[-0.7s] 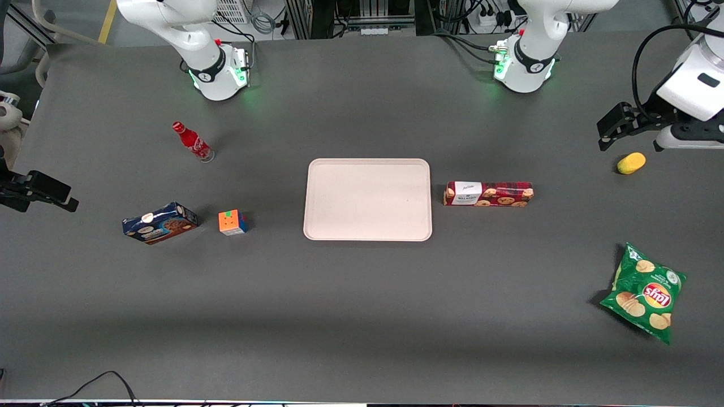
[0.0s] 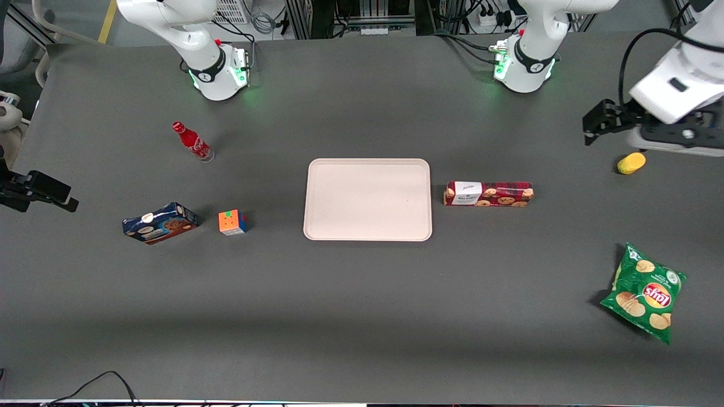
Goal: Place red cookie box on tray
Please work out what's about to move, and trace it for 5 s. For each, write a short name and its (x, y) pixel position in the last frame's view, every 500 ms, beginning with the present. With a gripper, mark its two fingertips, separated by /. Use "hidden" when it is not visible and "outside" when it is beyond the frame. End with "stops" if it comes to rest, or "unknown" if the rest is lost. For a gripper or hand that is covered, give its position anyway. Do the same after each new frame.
red cookie box: (489, 193) (489, 193) (489, 193) (489, 193) (489, 193) (488, 193) (490, 197) (483, 199) (457, 188) (431, 185) (412, 191)
gripper: (589, 143)/(639, 148) (555, 140)/(593, 162) (518, 156)/(541, 184) (500, 167)/(516, 193) (490, 175)/(503, 201) (484, 179)/(493, 201) (487, 193)/(489, 198) (491, 198)/(493, 202) (465, 187)/(468, 190) (423, 176)/(427, 178) (407, 188)/(411, 189)

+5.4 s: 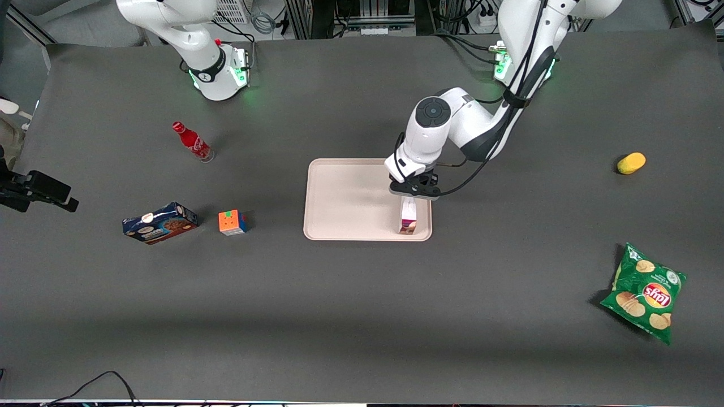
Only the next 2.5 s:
gripper: (407, 190)/(411, 191) (409, 192)/(417, 193) (402, 203)/(433, 205) (450, 208)/(489, 207) (555, 193)/(601, 193) (617, 157)/(668, 155)

